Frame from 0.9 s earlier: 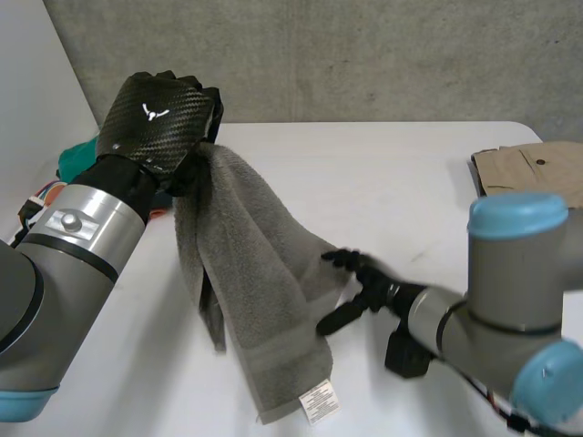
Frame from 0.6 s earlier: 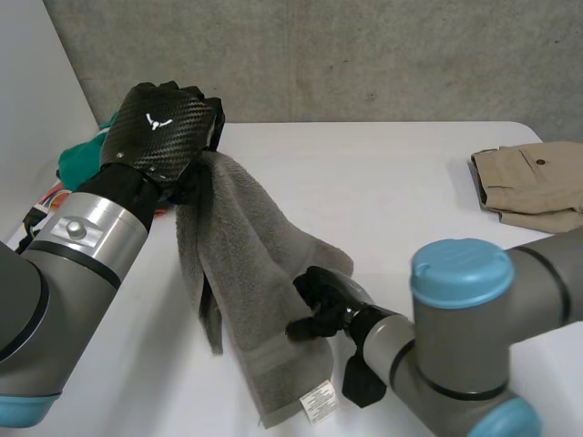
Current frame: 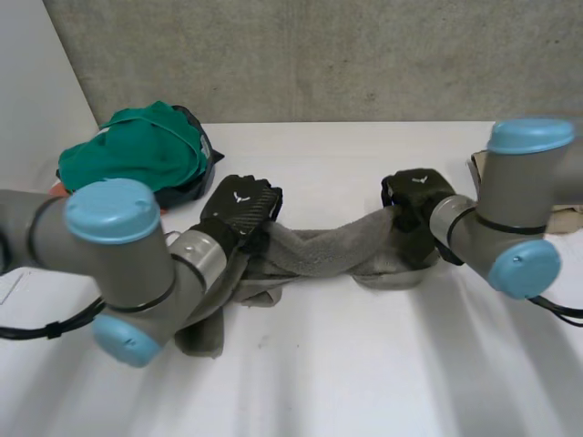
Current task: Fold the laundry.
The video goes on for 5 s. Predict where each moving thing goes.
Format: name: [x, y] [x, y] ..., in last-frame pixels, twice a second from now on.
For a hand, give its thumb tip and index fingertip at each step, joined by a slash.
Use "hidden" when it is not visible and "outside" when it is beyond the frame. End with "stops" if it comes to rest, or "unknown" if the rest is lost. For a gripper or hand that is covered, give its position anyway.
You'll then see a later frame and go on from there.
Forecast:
gray towel: [298, 268] [295, 269] [290, 271] [312, 229] [326, 206] [325, 210] [321, 236] [318, 244] [320, 242] [323, 240] [318, 234]
left robot hand: [260, 246]/[273, 222] [179, 287]/[190, 191] [194, 353]/[204, 276] [148, 220]/[160, 196] [180, 147]/[193, 123] [206, 223]/[220, 198] [189, 273]/[216, 209] [153, 312]/[177, 246] [150, 294]/[167, 251] [157, 262]/[165, 244] [157, 260]/[163, 242]
right robot hand: [401, 224]/[387, 204] [447, 233]/[409, 162] [410, 250]/[394, 221] [458, 182]/[441, 160] [485, 141]/[468, 120] [466, 208]/[450, 182] [487, 247]/[457, 190] [502, 304]/[460, 256] [503, 313]/[462, 269] [501, 309]/[465, 264] [480, 290]/[446, 252]

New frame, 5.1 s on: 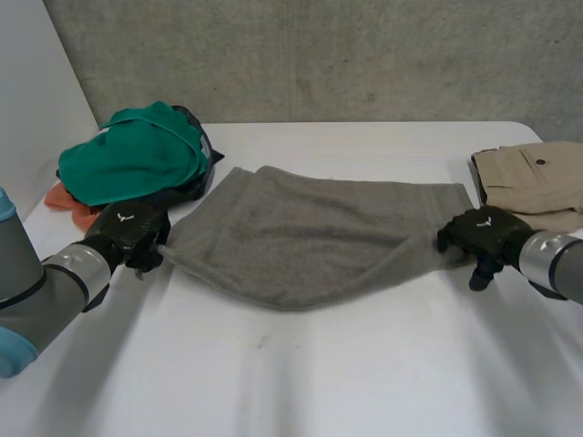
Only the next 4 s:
gray towel: [317, 233] [315, 228] [327, 205] [339, 193] [328, 121] [325, 193] [331, 231] [339, 246] [339, 232]
left robot hand: [158, 259]/[163, 241] [161, 256]/[167, 238] [108, 187]/[114, 163] [130, 124]/[142, 103] [162, 130]/[174, 107] [181, 215]/[190, 196] [167, 268]/[181, 247] [150, 263]/[170, 241] [158, 177]/[173, 159]
right robot hand: [475, 286]/[442, 249] [457, 252]/[434, 231] [557, 147]/[545, 126] [541, 108]/[525, 89] [503, 107]/[490, 86] [469, 220]/[457, 199] [494, 257]/[473, 239] [537, 239]/[512, 220] [519, 173]/[501, 155]

